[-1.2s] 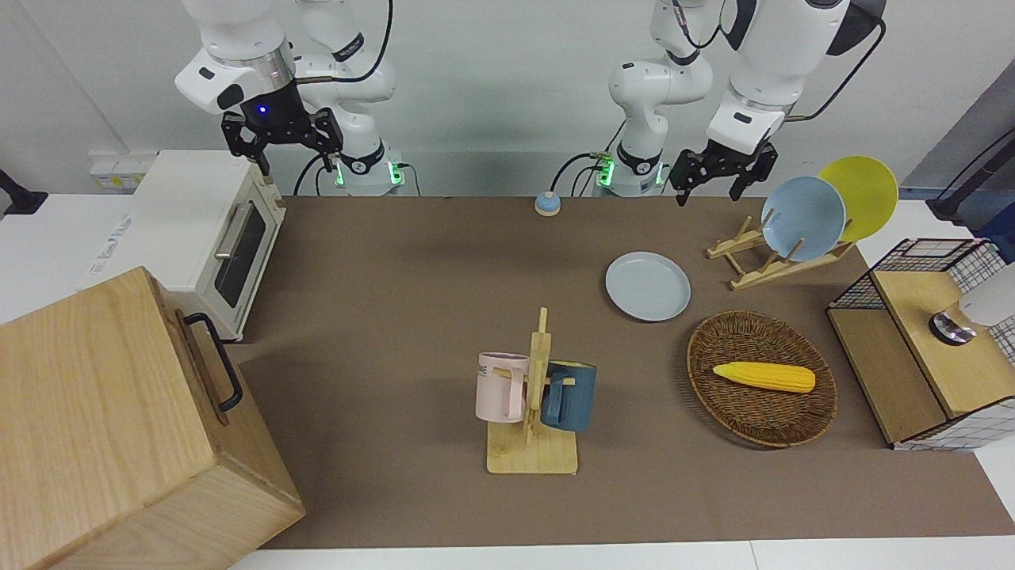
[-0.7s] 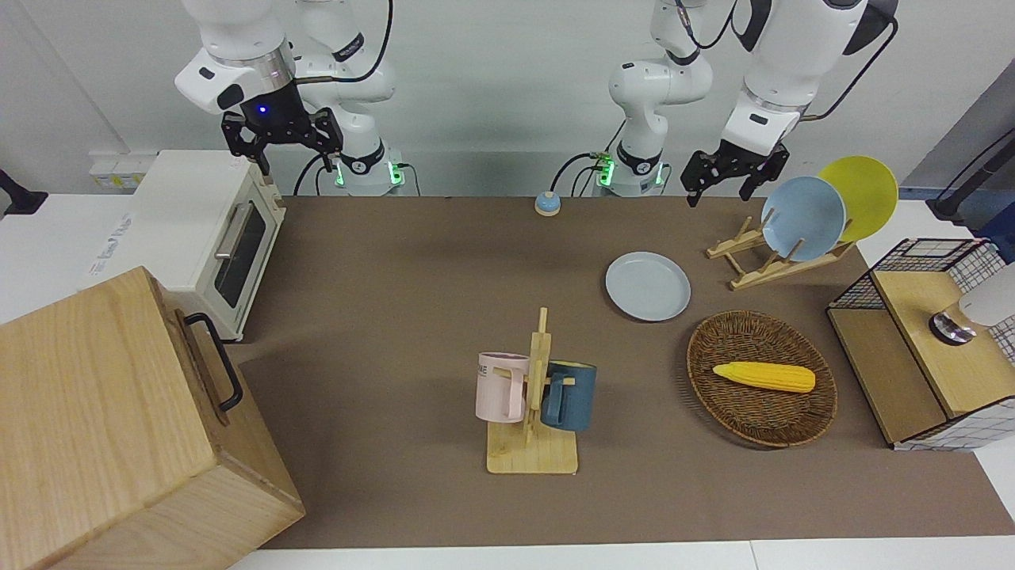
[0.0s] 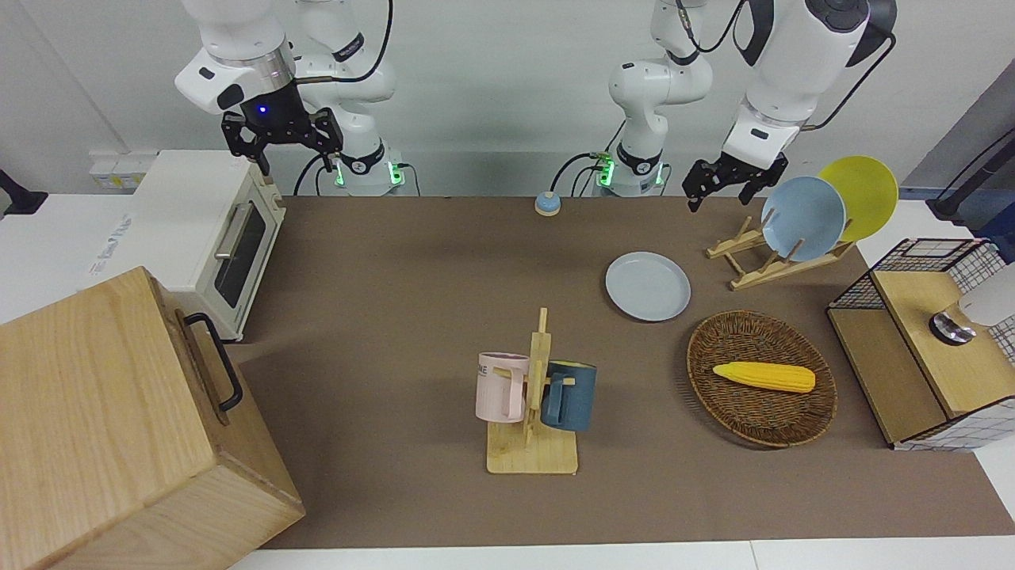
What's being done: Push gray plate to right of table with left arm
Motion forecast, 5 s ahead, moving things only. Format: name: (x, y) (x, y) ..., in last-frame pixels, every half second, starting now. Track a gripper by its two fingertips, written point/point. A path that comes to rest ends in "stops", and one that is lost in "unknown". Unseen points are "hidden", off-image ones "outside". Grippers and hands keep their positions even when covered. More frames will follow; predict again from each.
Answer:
gray plate: (647, 287) (647, 287) (647, 287) (647, 287) (647, 287) (647, 287) (647, 287) (643, 285) (618, 282) (580, 281) (543, 284)
robot's left gripper: (693, 209)/(740, 202) (693, 234)/(735, 225) (694, 244)/(733, 234) (682, 256)/(719, 246) (671, 266)/(704, 256) (666, 268)/(694, 260) (670, 272)/(693, 267) (676, 273)/(678, 273) (649, 273)/(650, 273) (614, 273)/(615, 273) (574, 277)/(575, 277)

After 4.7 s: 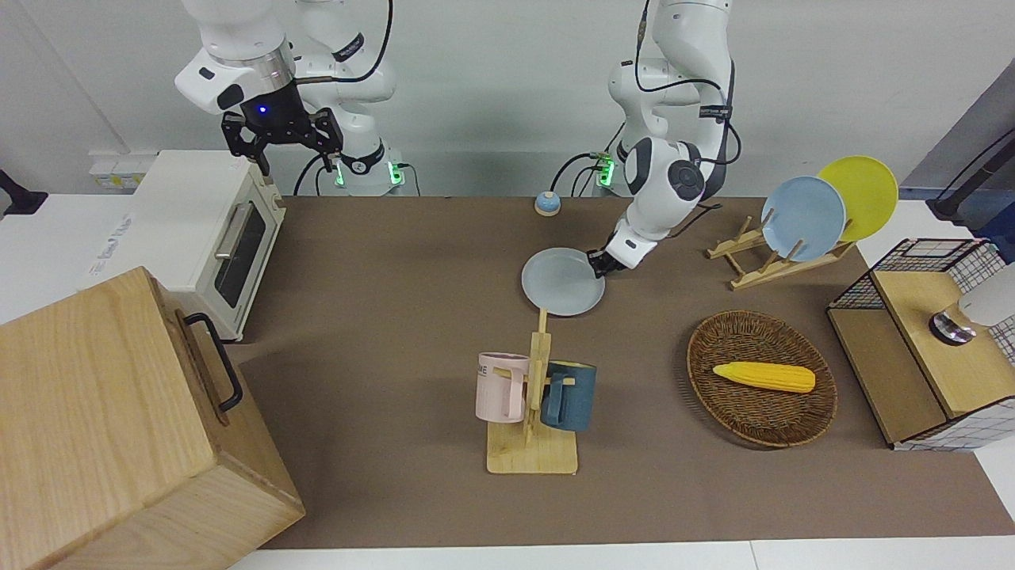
gray plate: (563, 282) (526, 286) (490, 283) (463, 276) (441, 271) stops
robot's left gripper: (597, 275)/(598, 275) (560, 280)/(561, 280) (527, 276)/(528, 276) (499, 269)/(500, 269) (477, 266)/(478, 266) (457, 263)/(487, 263) (503, 279)/(540, 277) (577, 274)/(617, 272) (643, 230)/(686, 229) (667, 183)/(714, 183) (675, 171)/(723, 169)

